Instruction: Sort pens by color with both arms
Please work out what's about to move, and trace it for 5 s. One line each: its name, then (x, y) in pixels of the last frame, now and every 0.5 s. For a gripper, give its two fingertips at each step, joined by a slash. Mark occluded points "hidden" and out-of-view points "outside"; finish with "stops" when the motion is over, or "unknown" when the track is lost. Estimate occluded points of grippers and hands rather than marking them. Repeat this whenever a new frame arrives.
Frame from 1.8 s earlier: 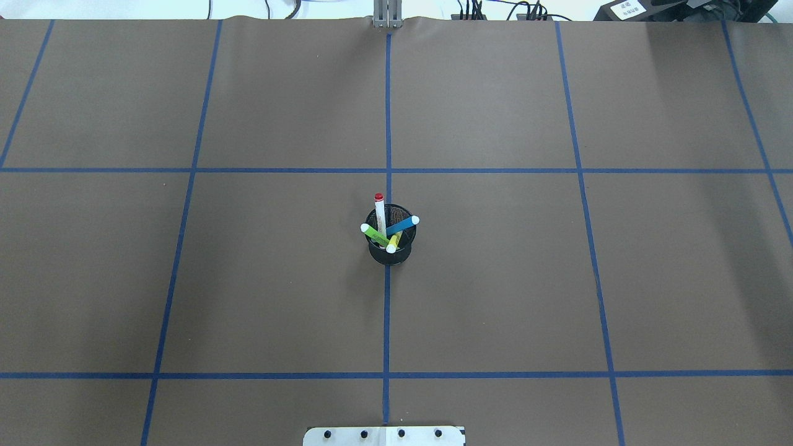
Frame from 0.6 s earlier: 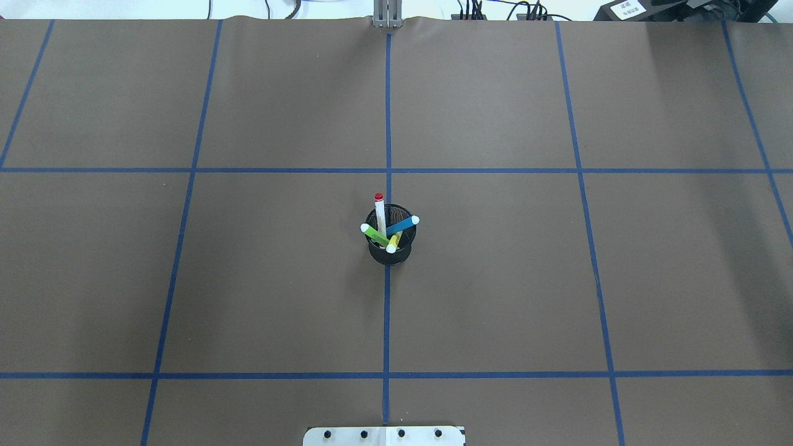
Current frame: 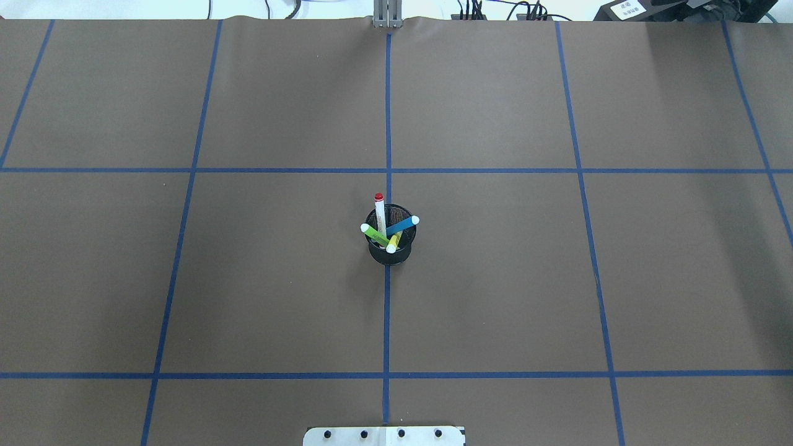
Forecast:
robot's right gripper: outside outside (753, 77)/outside (636, 70)/(683, 80) (547, 103)/(595, 117) (478, 146)/(524, 161) (437, 194)/(477, 202) (408, 228)/(443, 231) (398, 227)/(424, 229) (403, 221)/(429, 222) (405, 221)/(429, 222)

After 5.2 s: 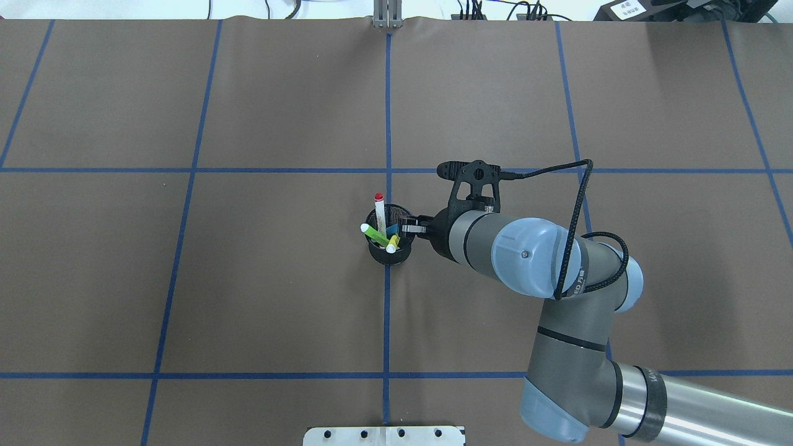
blue pen: (399, 228) (399, 228) (399, 228) (397, 226) (395, 222) (393, 200) (419, 154) hidden hidden hidden hidden
robot's right gripper: (405, 220)/(429, 221) (399, 218)/(423, 219) (402, 215)/(422, 216) (404, 214)/(414, 214) (402, 210)/(411, 211) (405, 181)/(415, 181) (431, 136)/(441, 137) (448, 92)/(459, 94) (459, 63)/(468, 65) (481, 51)/(490, 54) (487, 69)/(495, 72)

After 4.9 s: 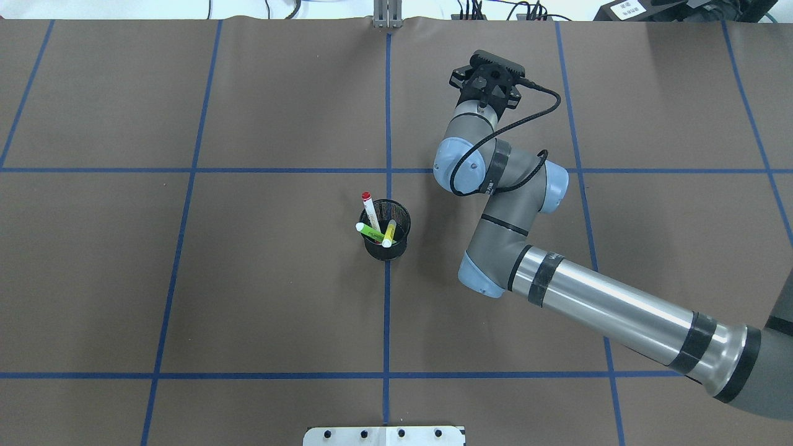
robot's left gripper: outside outside outside outside outside (29, 59)/(79, 65) (130, 81)/(183, 87) (225, 119)/(280, 121) (299, 151)/(353, 152) (347, 195)/(398, 195) (354, 207)/(399, 208)
robot's right gripper: (489, 64)/(497, 67) (471, 84)/(479, 87) (454, 90)/(462, 93) (440, 89)/(460, 97) (429, 61)/(470, 80) (463, 48)/(507, 63) (543, 46)/(590, 54) (638, 44)/(683, 43) (702, 55)/(747, 42) (722, 65)/(767, 48) (724, 63)/(770, 45)

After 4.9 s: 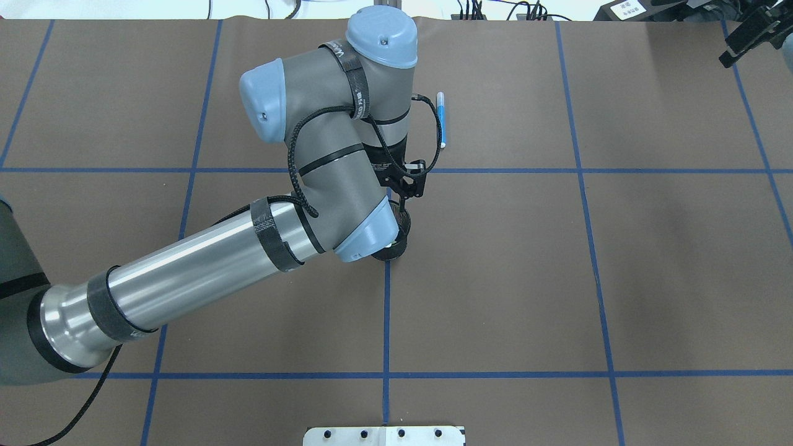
white pen with red cap: hidden hidden hidden hidden hidden hidden hidden (384, 216) (391, 202) (393, 154) (404, 101)
green pen: hidden hidden (374, 234) (374, 234) (374, 234) (374, 234) (374, 234) (377, 237) (398, 227) (385, 221) (383, 219)
yellow pen: hidden hidden (390, 234) (390, 234) (390, 234) (390, 234) (389, 234) (390, 233) (393, 221) (375, 219) (376, 228)
robot's left gripper: (354, 207)/(400, 208) (351, 200)/(391, 203) (350, 197)/(383, 199) (354, 197)/(381, 199) (356, 198)/(381, 200) (360, 199)/(379, 200) (366, 199)/(378, 200) (372, 197)/(381, 198) (383, 179)/(394, 179) (381, 131)/(392, 131) (389, 79)/(400, 79)

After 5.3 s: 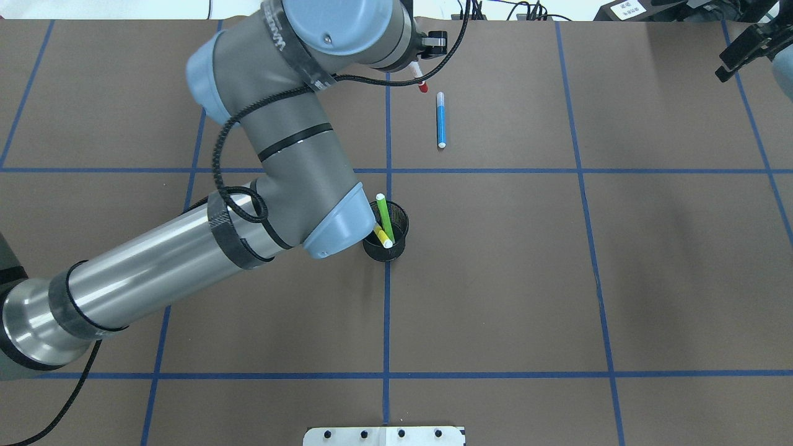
white pen with red cap: (414, 66) hidden hidden hidden hidden hidden (418, 116) hidden (418, 116) stops
robot's left gripper: (402, 55)/(413, 55) (410, 42)/(420, 41) (410, 45)/(420, 45) (414, 58)/(422, 58) (417, 76)/(425, 77) (417, 93)/(425, 94) (409, 96)/(440, 97) (409, 86)/(455, 89) (378, 60)/(427, 67) (289, 28)/(342, 42) outside/(220, 20)
robot's right gripper: (721, 77)/(767, 60) (721, 80)/(767, 63) (722, 82)/(769, 66) (721, 80)/(769, 66) (720, 80)/(768, 66) (720, 80)/(768, 66) (720, 80)/(768, 66) (717, 74)/(765, 61) (698, 58)/(746, 48) (639, 45)/(691, 44) (534, 49)/(590, 58)

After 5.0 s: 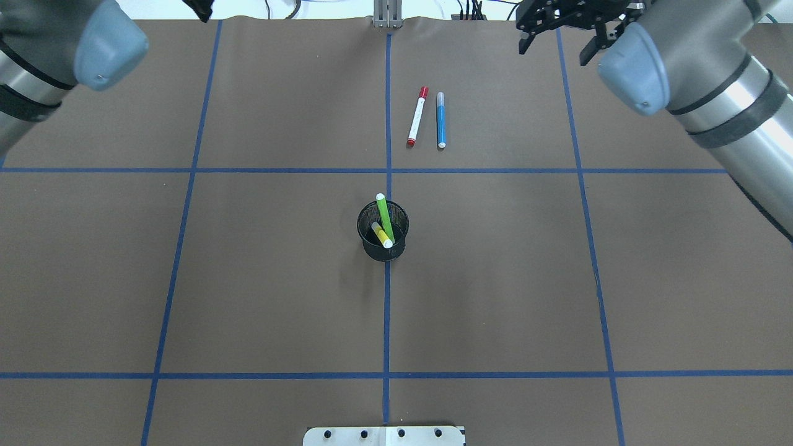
green pen: (385, 218) (385, 218) (385, 218) (385, 218) (385, 218) (385, 218) (385, 218) (385, 218) (385, 218) (385, 209) (388, 193)
robot's left gripper: outside/(210, 18) outside/(158, 7) outside/(145, 2) outside outside outside outside/(123, 3) outside/(122, 4) outside/(122, 4) outside/(121, 8) outside/(121, 13)
robot's right gripper: (525, 51)/(580, 60) (435, 74)/(494, 82) (394, 118)/(449, 122) (370, 173)/(423, 172) (359, 191)/(408, 189) (360, 195)/(397, 193) (368, 198)/(390, 196) (371, 201)/(393, 200) (376, 201)/(385, 201) (376, 182)/(385, 182) (381, 147)/(392, 147)

